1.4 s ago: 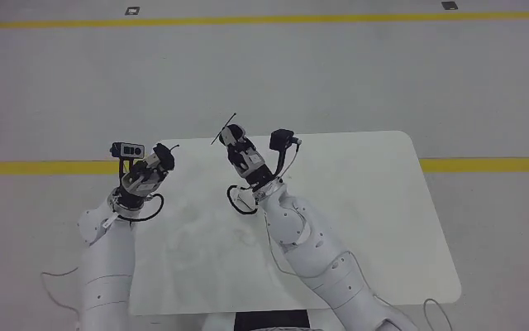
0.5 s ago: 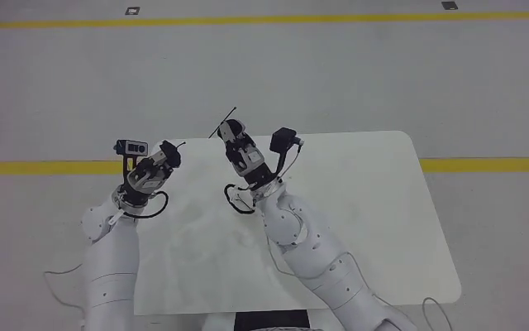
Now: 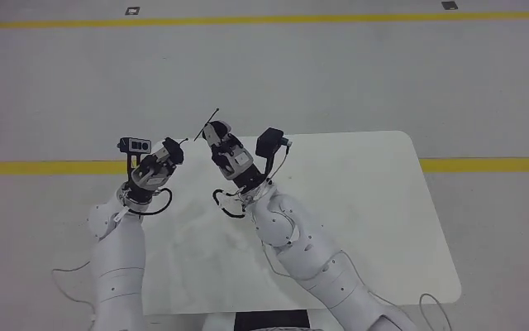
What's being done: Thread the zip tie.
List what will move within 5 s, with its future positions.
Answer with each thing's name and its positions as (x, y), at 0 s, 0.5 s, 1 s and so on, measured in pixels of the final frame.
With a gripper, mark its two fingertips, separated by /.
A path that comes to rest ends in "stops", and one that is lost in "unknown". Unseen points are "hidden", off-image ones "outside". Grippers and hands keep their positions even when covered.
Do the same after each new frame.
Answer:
black zip tie: (207, 124) (201, 124) (196, 123) (194, 124) (193, 125) (192, 126) (193, 127) stops
robot's right gripper: (205, 124)/(205, 124) (201, 125)/(201, 124) (193, 125)/(193, 125) (193, 125)/(193, 125) (192, 125)/(192, 124) (190, 125)/(191, 125) (191, 126)/(191, 126) (190, 129)/(190, 128) (196, 128)/(197, 128) stops

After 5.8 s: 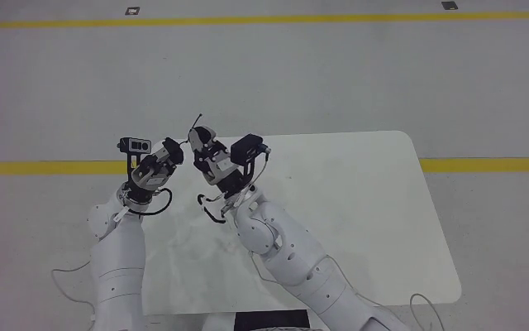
black zip tie: (192, 129) (191, 132) (190, 136) (189, 137) (191, 135) (186, 131) (175, 121) (164, 110) (171, 107) (179, 105) (188, 104)
black zip tie: (174, 149) (174, 149) (174, 150) (174, 149) (174, 149) (172, 147) (166, 141) (160, 135) (169, 134) (177, 132) (184, 130)
robot's left gripper: (178, 144)/(178, 144) (178, 144)/(178, 144) (178, 144)/(178, 144) (178, 144)/(178, 144) (178, 144)/(178, 144) (179, 142)/(178, 141) (171, 136)/(170, 136) (163, 130)/(163, 130) (171, 129)/(170, 129) (180, 128)/(179, 127) (186, 127)/(185, 127)
robot's right gripper: (190, 129)/(190, 129) (185, 139)/(186, 138) (189, 136)/(190, 135) (189, 136)/(190, 136) (190, 135)/(190, 134) (188, 137)/(189, 136) (181, 148)/(224, 124) (183, 152)/(235, 121) (175, 149)/(231, 112) (177, 143)/(232, 107) (199, 136)/(255, 104)

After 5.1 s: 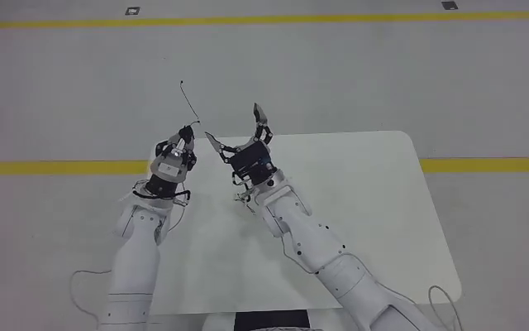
black zip tie: (189, 103) (203, 97) (206, 96) (206, 96) (206, 96) (205, 95) (205, 95) (206, 100) (212, 114) (221, 123) (227, 126)
black zip tie: (186, 130) (199, 124) stops
robot's left gripper: (191, 127)/(190, 127) (205, 121)/(204, 120) stops
robot's right gripper: (203, 136)/(258, 104) (215, 136)/(272, 105) (210, 138)/(266, 106) (213, 126)/(245, 107) (214, 123)/(226, 115) (209, 122)/(219, 115) (209, 119)/(217, 113) (213, 116)/(214, 116) (219, 122)/(220, 122) (232, 128)/(232, 128) (238, 129)/(238, 129)

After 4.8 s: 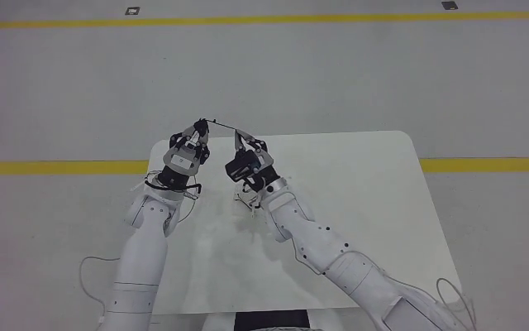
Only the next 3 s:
black zip tie: (226, 126) (229, 126) (229, 126) (229, 126) (229, 126) (229, 127) (248, 133)
black zip tie: (202, 124) (203, 122) (203, 122) (203, 122) (203, 122) (203, 122) (222, 127)
robot's left gripper: (206, 120)/(206, 120) (206, 120)/(206, 120) (206, 120)/(206, 120) (206, 120)/(206, 120) (206, 120)/(206, 120) (206, 120)/(206, 120) (226, 125)/(225, 124)
robot's right gripper: (236, 130)/(236, 129) (249, 126)/(265, 118) (244, 134)/(297, 113) (260, 125)/(312, 110) (276, 119)/(311, 116) (295, 114)/(314, 117) (294, 119)/(310, 120)

